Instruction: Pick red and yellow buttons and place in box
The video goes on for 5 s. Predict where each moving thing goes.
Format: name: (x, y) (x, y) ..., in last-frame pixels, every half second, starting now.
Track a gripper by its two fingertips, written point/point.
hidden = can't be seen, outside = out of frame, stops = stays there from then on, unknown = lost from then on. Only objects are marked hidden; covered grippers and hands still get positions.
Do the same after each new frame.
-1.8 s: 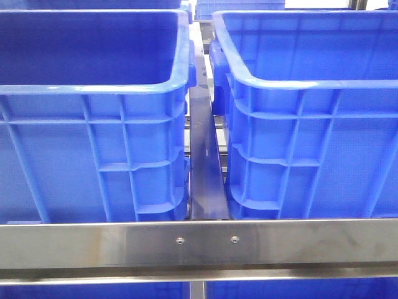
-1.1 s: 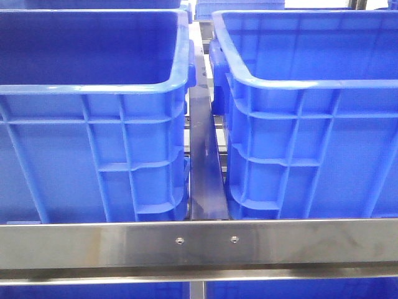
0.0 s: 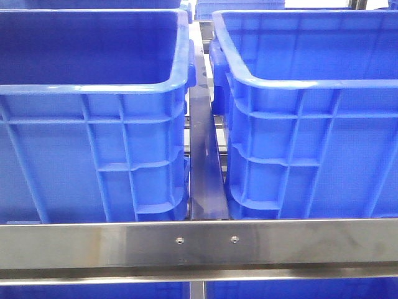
red push button: hidden hidden hidden hidden hidden hidden (85, 5) (178, 0) (183, 0) stops
left gripper: outside outside (0, 76)/(8, 74) (0, 99)/(12, 96) (9, 93)/(26, 91) (32, 46)/(55, 43) (50, 7)/(78, 5) outside outside outside outside

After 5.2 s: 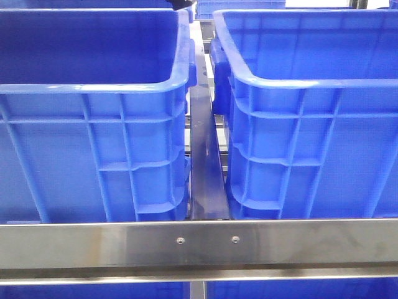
red push button: (183, 0) (183, 0) (183, 0) (183, 0) (183, 0) hidden (335, 12) (325, 67) (316, 85) (318, 90) (318, 90)
right gripper: outside outside outside outside outside outside outside (310, 49)/(338, 49) (301, 68)/(327, 69) (298, 74)/(330, 75) (296, 60)/(324, 62)

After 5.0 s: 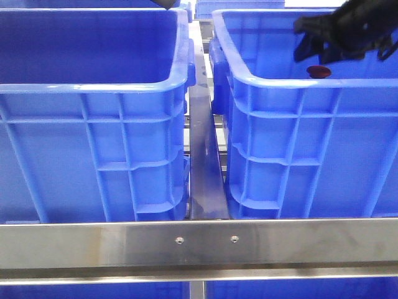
yellow push button: hidden hidden hidden hidden hidden hidden hidden hidden (116, 53) (169, 1) (209, 0)
left gripper: (169, 7)/(216, 0) (169, 7)/(216, 0) (151, 9)/(199, 0) (105, 12)/(157, 0) (47, 40)/(105, 32) (33, 78)/(90, 74) (55, 112)/(104, 108) (71, 118)/(97, 115) (97, 58)/(120, 55) (157, 1)/(181, 0) (197, 0)/(220, 0)
right gripper: (296, 60)/(324, 62) (308, 29)/(337, 31) outside outside outside outside outside outside outside outside outside

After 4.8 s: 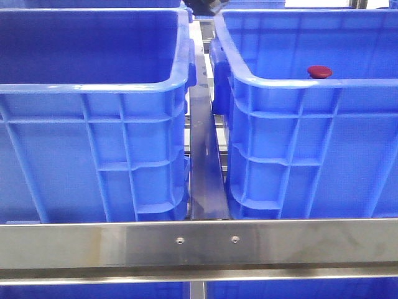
yellow push button: (209, 0) (208, 0) (208, 1) (209, 1) (210, 1) (268, 2) (348, 15) (375, 37) (375, 61) (374, 85) (374, 90)
left gripper: (198, 0)/(220, 0) (197, 0)/(219, 0) (197, 0)/(219, 0) (197, 0)/(219, 0) (192, 5)/(230, 0) (185, 13)/(245, 0) (183, 17)/(250, 0) stops
right gripper: outside outside outside outside outside outside (366, 0)/(393, 0) (363, 16)/(393, 16) (359, 43)/(392, 44) (354, 71)/(392, 71) (371, 51)/(395, 53)

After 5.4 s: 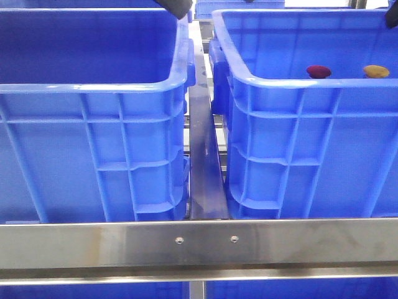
left gripper: (183, 17)/(250, 1) (188, 14)/(240, 2) outside outside outside outside outside outside outside outside outside

